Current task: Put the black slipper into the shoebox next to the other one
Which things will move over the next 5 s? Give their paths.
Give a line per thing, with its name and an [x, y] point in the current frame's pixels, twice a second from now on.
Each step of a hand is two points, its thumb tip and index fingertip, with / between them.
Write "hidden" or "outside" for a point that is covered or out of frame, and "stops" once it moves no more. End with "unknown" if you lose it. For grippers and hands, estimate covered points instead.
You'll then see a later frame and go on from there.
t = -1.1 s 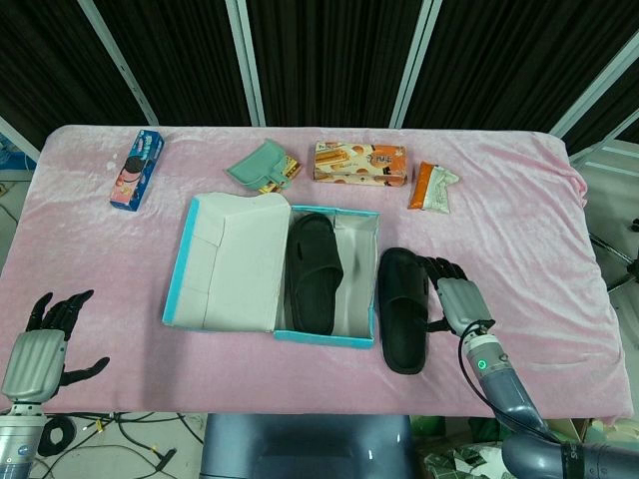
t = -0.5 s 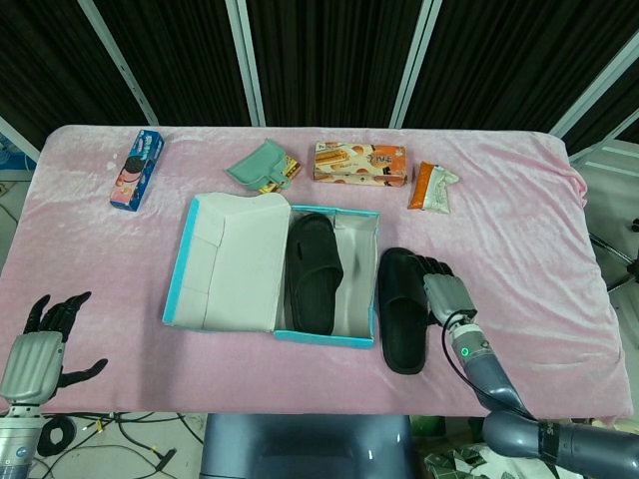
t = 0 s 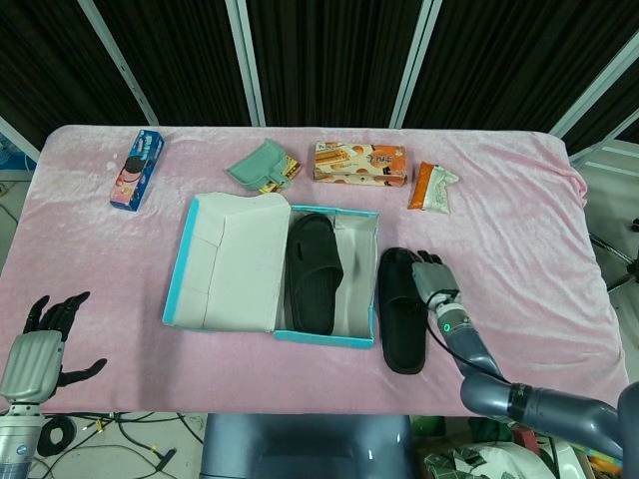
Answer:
black slipper: [403, 310] [409, 312] [412, 293] [376, 277] [330, 260] [326, 256] [327, 267] [330, 269] [333, 259] [339, 270] [340, 280]
left robot hand: [106, 360]/[89, 292] [105, 361]/[87, 294] [107, 359]/[90, 292] [108, 358]/[92, 290] [104, 363]/[86, 296] [98, 367]/[78, 300] stops
right robot hand: [402, 304]/[408, 255] [409, 298]/[414, 256] [415, 280]/[422, 236] [389, 264]/[389, 216] [340, 250]/[345, 203] [333, 253]/[334, 202] [342, 265]/[336, 214] [346, 267]/[337, 217] [347, 260]/[336, 210] [352, 270]/[339, 220] [354, 282]/[337, 228]

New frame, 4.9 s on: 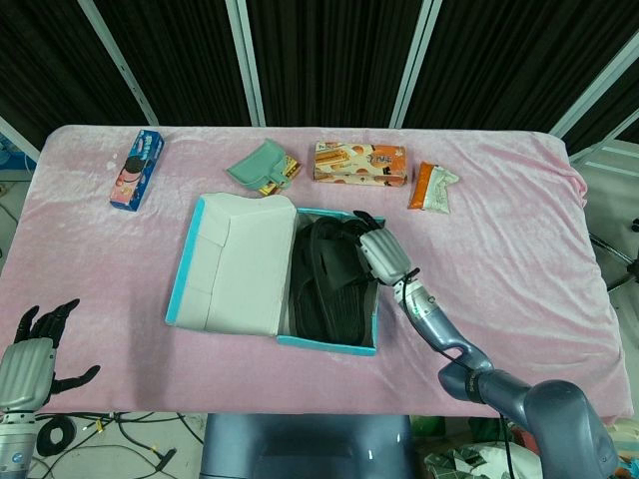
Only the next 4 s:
black slipper: [339, 280] [344, 279] [352, 279] [358, 279] [358, 279] [359, 280] [364, 283] stops
right robot hand: [352, 281]/[337, 230] [358, 283]/[337, 223] [367, 280]/[350, 216] [371, 277]/[354, 226] [366, 283]/[352, 230] [363, 280]/[344, 227] [367, 284]/[347, 231] [367, 287]/[347, 229] [409, 275]/[398, 217]

